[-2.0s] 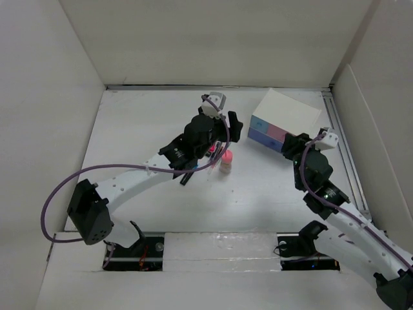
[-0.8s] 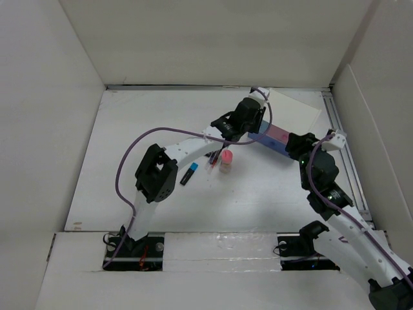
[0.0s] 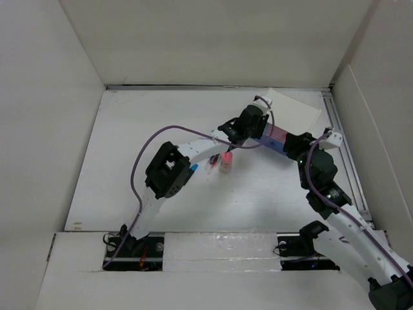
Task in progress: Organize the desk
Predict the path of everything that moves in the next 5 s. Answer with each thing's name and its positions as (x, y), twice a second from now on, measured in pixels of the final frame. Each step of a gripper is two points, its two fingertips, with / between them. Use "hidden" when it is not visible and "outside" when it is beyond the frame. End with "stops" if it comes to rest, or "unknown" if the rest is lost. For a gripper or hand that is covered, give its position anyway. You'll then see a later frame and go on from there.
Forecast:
small light blue drawer: (259, 124) hidden (260, 124) (260, 126) (256, 129) (254, 130) (251, 132) stops
robot's left gripper: (256, 126)/(262, 129) (257, 124)/(264, 127) (258, 124)/(261, 125) (255, 127)/(258, 128) (250, 133)/(253, 135) (245, 139)/(248, 141) (242, 141)/(246, 143) (241, 142)/(245, 144) (239, 142)/(245, 145) (231, 126)/(245, 131) (212, 155)/(231, 159)
robot's right gripper: (289, 133)/(296, 136) (287, 133)/(294, 136) (287, 132)/(293, 135) (285, 133)/(291, 136) (281, 135)/(287, 137) (274, 137)/(274, 137) (272, 129)/(272, 129) (272, 129)/(272, 129) (272, 128)/(272, 128) (273, 127)/(273, 127) (264, 119)/(274, 122)

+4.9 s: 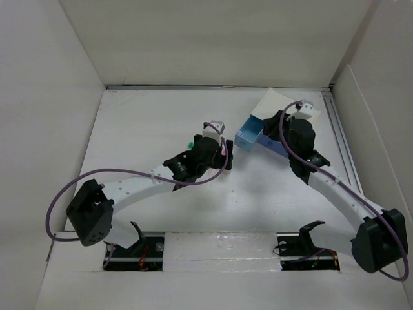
pink-capped clear tube: (226, 161) (226, 161) (226, 161) (227, 158) (234, 140) (238, 128) hidden hidden hidden hidden hidden
robot's left gripper: (212, 151)/(232, 156) (218, 155)/(235, 160) (223, 152)/(234, 155) (224, 156)/(233, 159) (219, 140)/(230, 143) (242, 112)/(252, 114) (249, 111)/(259, 115) (253, 112)/(263, 115) (249, 120)/(258, 123) (243, 126)/(254, 129) (242, 129)/(253, 132)
robot's right gripper: (265, 120)/(274, 122) (265, 123)/(275, 125) (261, 126)/(271, 127) (261, 126)/(271, 127) (263, 125)/(273, 126) (273, 125)/(283, 127) (277, 125)/(288, 127) (276, 126)/(287, 128) (275, 127)/(285, 128) stops

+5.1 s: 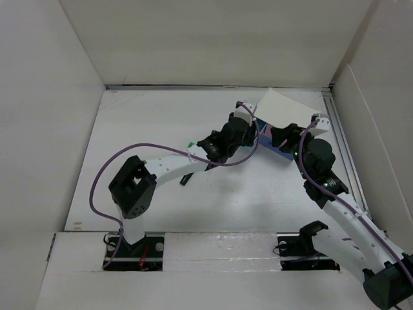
small light blue drawer: (250, 132) (250, 132) (250, 132) (250, 132) (250, 132) (251, 132) (253, 130) (257, 127) (259, 125) (259, 123) (258, 121)
robot's left gripper: (243, 128)/(253, 131) (244, 130)/(255, 134) (245, 133)/(254, 136) (238, 129)/(257, 136) (233, 135)/(235, 136) (242, 147)/(243, 147) (249, 140)/(251, 141) (254, 129)/(256, 130) (258, 126)/(260, 126) (257, 123)/(259, 123) (245, 132)/(252, 134)
robot's right gripper: (272, 127)/(283, 129) (272, 127)/(283, 129) (272, 127)/(283, 129) (272, 128)/(283, 129) (274, 132)/(274, 132) (274, 132)/(274, 132) (274, 132)/(274, 132) (274, 132)/(274, 132) (275, 131)/(275, 131) (278, 130)/(278, 130) (278, 129)/(279, 129)

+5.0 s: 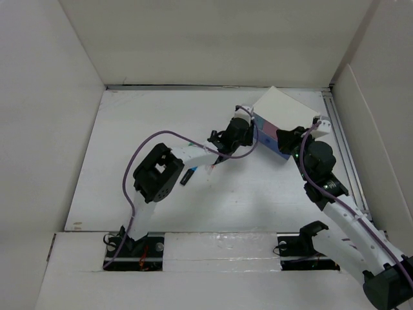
wide dark blue drawer: (268, 141) (268, 141) (269, 141) (269, 140) (269, 139) (269, 139) (267, 142) (263, 146) (257, 148) stops
robot's left gripper: (245, 132)/(252, 134) (251, 140)/(258, 142) (265, 135)/(273, 138) (263, 141)/(270, 144) (267, 140)/(274, 143) (268, 141)/(272, 142) (263, 144)/(266, 146) (257, 150)/(260, 151) (247, 156)/(251, 158) (245, 159)/(249, 160) (244, 159)/(248, 160)
robot's right gripper: (278, 129)/(279, 129) (277, 129)/(280, 130) (277, 129)/(280, 130) (277, 129)/(280, 130) (277, 129)/(280, 130) (277, 129)/(280, 130) (277, 131)/(277, 131) (277, 138)/(277, 138) (275, 140)/(275, 140) (276, 136)/(276, 136) (276, 136)/(276, 136)

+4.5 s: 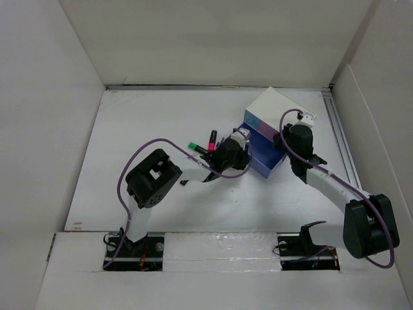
clear grey pen: (214, 154) hidden hidden hidden hidden hidden hidden hidden (236, 144) (254, 146) (254, 146)
robot's left gripper: (245, 159)/(249, 160) (244, 159)/(247, 160) (236, 158)/(245, 161) (232, 148)/(235, 149) (220, 158)/(224, 159) (220, 157)/(226, 158) (222, 158)/(224, 159) (221, 159)/(223, 159) (233, 154)/(235, 154) (253, 154)/(255, 153) (258, 149)/(264, 147)
robot's right gripper: (276, 136)/(276, 136) (276, 136)/(276, 136) (277, 132)/(278, 133) (275, 128)/(275, 128) (259, 142)/(260, 142) (255, 144)/(259, 144) (254, 144)/(258, 144) (254, 144)/(258, 144) (259, 142)/(263, 142) stops

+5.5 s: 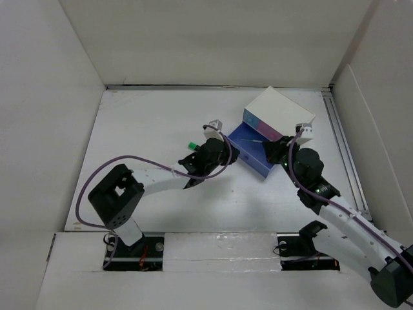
red pen: hidden hidden hidden hidden hidden (228, 149) (247, 146) (258, 151) (262, 154) stops
robot's left gripper: (236, 151)/(239, 151) (214, 165)/(220, 165) (207, 169)/(214, 170) (210, 168)/(214, 168) (212, 170)/(215, 170) (222, 161)/(225, 161) (243, 156)/(246, 156) (254, 152)/(261, 150) (235, 148)/(238, 147) (210, 158)/(215, 158) (211, 156)/(216, 156)

